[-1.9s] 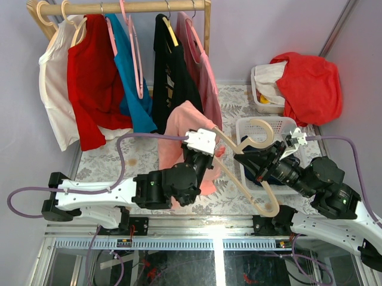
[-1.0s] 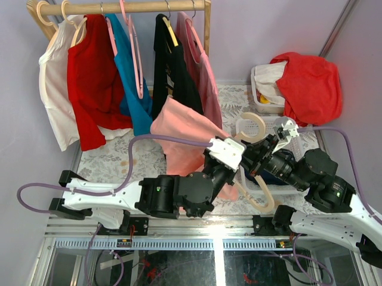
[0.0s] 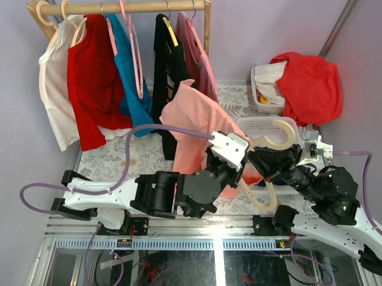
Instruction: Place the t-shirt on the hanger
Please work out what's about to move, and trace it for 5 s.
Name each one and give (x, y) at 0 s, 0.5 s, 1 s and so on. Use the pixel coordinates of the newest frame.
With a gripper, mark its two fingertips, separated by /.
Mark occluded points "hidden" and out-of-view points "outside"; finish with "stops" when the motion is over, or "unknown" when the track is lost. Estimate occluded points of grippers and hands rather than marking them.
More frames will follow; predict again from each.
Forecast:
salmon pink t-shirt: (205, 144) (212, 151) (219, 151) (213, 161) (207, 170) (205, 168) (205, 169) (205, 174) (207, 180) (209, 183) (208, 188)
beige hanger: (241, 148) (252, 149) (261, 151) (248, 157) (235, 164) (227, 159) (226, 157) (228, 163) (239, 174) (244, 177) (243, 181)
left gripper: (242, 144)/(247, 147) (202, 119)/(216, 125) (168, 118)/(184, 123) (173, 121)/(191, 126) (179, 124)/(199, 128) (172, 127)/(204, 138) (184, 130)/(215, 143) (180, 129)/(208, 138) (190, 134)/(210, 150) (195, 132)/(216, 161) (201, 139)/(225, 179)
right gripper: (250, 151)/(247, 155) (260, 155)/(257, 159) (271, 158)/(268, 163) (258, 161)/(255, 166) (244, 164)/(241, 169) (234, 160)/(231, 164) (232, 157)/(229, 161) (232, 162)/(230, 166) (243, 172)/(241, 176) (249, 176)/(247, 180) (250, 183)/(248, 187)

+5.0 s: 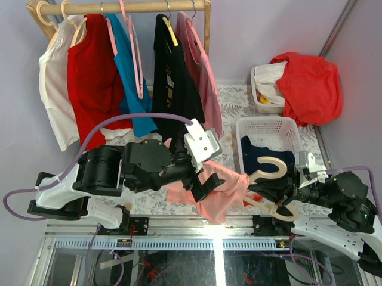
salmon pink t-shirt: (208, 188) (206, 192) (207, 192) (206, 193) (204, 195) (199, 194) (195, 191) stops
beige hanger: (242, 181) (242, 187) (242, 188) (242, 191) (241, 193) (232, 190) (217, 183) stops
left gripper: (202, 140)/(226, 181) (204, 136)/(229, 188) (208, 137)/(229, 191) (215, 144)/(230, 189) (214, 154)/(228, 187) (209, 158)/(219, 182) (202, 168)/(206, 176) (203, 166)/(206, 173) (204, 168)/(207, 175) (205, 169)/(208, 177) (209, 170)/(211, 179)
right gripper: (250, 184)/(248, 188) (252, 189)/(249, 193) (253, 190)/(251, 194) (254, 192)/(251, 196) (253, 192)/(251, 196) (247, 187)/(244, 191) (234, 173)/(231, 177) (232, 168)/(230, 172) (230, 172)/(228, 176) (229, 175)/(226, 179) (229, 175)/(226, 180)

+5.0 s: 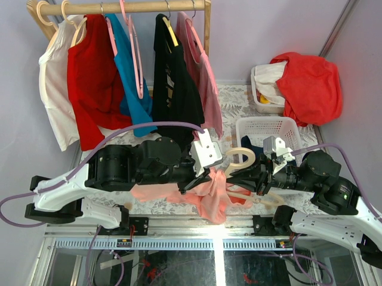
salmon pink t-shirt: (195, 191) (194, 190) (194, 191) (193, 191) (191, 188) (192, 186) (192, 184) (192, 184) (192, 183) stops
beige hanger: (217, 184) (215, 183) (214, 184) (211, 182) (207, 176) (204, 166) (205, 161) stops
left gripper: (209, 170)/(211, 179) (207, 170)/(210, 178) (205, 171)/(208, 180) (204, 170)/(207, 179) (202, 165)/(207, 173) (198, 159)/(202, 164) (197, 157)/(200, 160) (199, 157)/(203, 160) (200, 156)/(204, 160) (200, 156)/(204, 159) (198, 159)/(201, 162)
right gripper: (229, 175)/(226, 181) (227, 174)/(224, 179) (226, 175)/(223, 180) (225, 172)/(221, 178) (229, 158)/(221, 170) (250, 156)/(247, 162) (246, 162)/(240, 167) (242, 157)/(236, 163) (241, 156)/(234, 163) (242, 159)/(239, 162) (257, 153)/(254, 156)

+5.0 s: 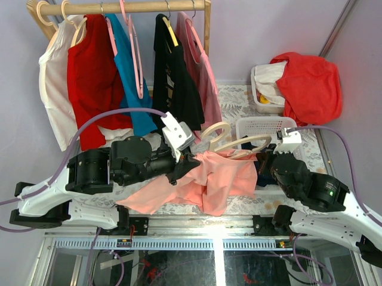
salmon pink t-shirt: (195, 182) (198, 181) (202, 180) (207, 177) (208, 170) (202, 166) (197, 162) (202, 168) (197, 175) (196, 177) (195, 179)
beige hanger: (205, 161) (204, 163) (207, 165) (212, 163) (211, 157) (203, 150) (200, 144) (208, 151) (203, 157) (196, 160) (188, 163)
left gripper: (198, 159)/(201, 163) (195, 162)/(199, 166) (197, 164)/(200, 168) (201, 162)/(204, 166) (200, 157)/(204, 161) (197, 150)/(201, 154) (198, 143)/(201, 147) (206, 149)/(210, 153) (203, 154)/(206, 158) (192, 159)/(196, 162) (182, 164)/(185, 167)
right gripper: (258, 153)/(255, 155) (266, 150)/(264, 153) (276, 148)/(273, 151) (282, 143)/(279, 146) (271, 131)/(269, 135) (252, 124)/(249, 127) (246, 124)/(243, 127) (244, 135)/(241, 138) (237, 146)/(232, 153) (235, 141)/(228, 152) (233, 136)/(224, 150)

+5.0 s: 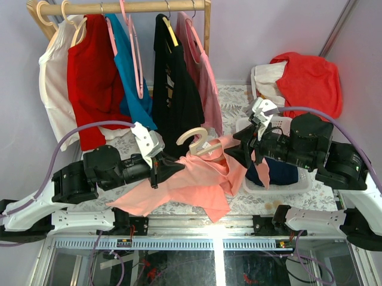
salmon pink t-shirt: (195, 179) (195, 180) (192, 184) (191, 186) (192, 186) (190, 187) (193, 181) (199, 172) (210, 162) (212, 165) (215, 169)
beige hanger: (188, 163) (193, 165) (192, 167) (191, 169) (192, 170) (194, 169) (197, 163) (205, 154) (218, 148) (223, 153) (225, 157)
left gripper: (182, 164)/(185, 167) (186, 167)/(190, 170) (185, 169)/(188, 172) (185, 170)/(188, 173) (186, 170)/(189, 173) (186, 168)/(189, 171) (182, 157)/(187, 162) (163, 140)/(173, 149) (138, 129)/(156, 135) (147, 133)/(169, 141) (162, 137)/(179, 143)
right gripper: (233, 136)/(224, 150) (227, 135)/(218, 150) (228, 144)/(221, 160) (227, 148)/(221, 164) (224, 147)/(218, 163) (223, 162)/(219, 168) (222, 158)/(219, 163) (226, 153)/(223, 157) (237, 151)/(234, 154) (242, 156)/(239, 160) (244, 160)/(241, 164)

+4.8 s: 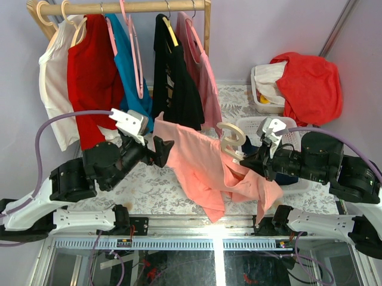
salmon pink t-shirt: (213, 168) (217, 170) (221, 170) (219, 171) (217, 171) (216, 170) (217, 168) (216, 164) (205, 162) (199, 162) (202, 160)
beige hanger: (223, 156) (227, 158) (230, 159) (230, 159) (229, 159) (227, 157) (228, 155) (228, 153) (224, 150) (216, 145) (210, 138)
left gripper: (155, 136)/(174, 142) (170, 138)/(186, 143) (180, 130)/(193, 138) (161, 133)/(181, 140) (154, 133)/(171, 137) (151, 132)/(165, 136) (158, 136)/(174, 141) (161, 137)/(166, 138) (138, 133)/(141, 135) (128, 135)/(131, 136) (121, 128)/(138, 130)
right gripper: (242, 159)/(239, 163) (246, 161)/(243, 165) (248, 163)/(245, 167) (250, 165)/(247, 169) (249, 164)/(246, 168) (247, 162)/(244, 166) (249, 161)/(246, 165) (250, 160)/(247, 164) (245, 158)/(242, 161) (238, 153)/(235, 156) (230, 144)/(227, 148)

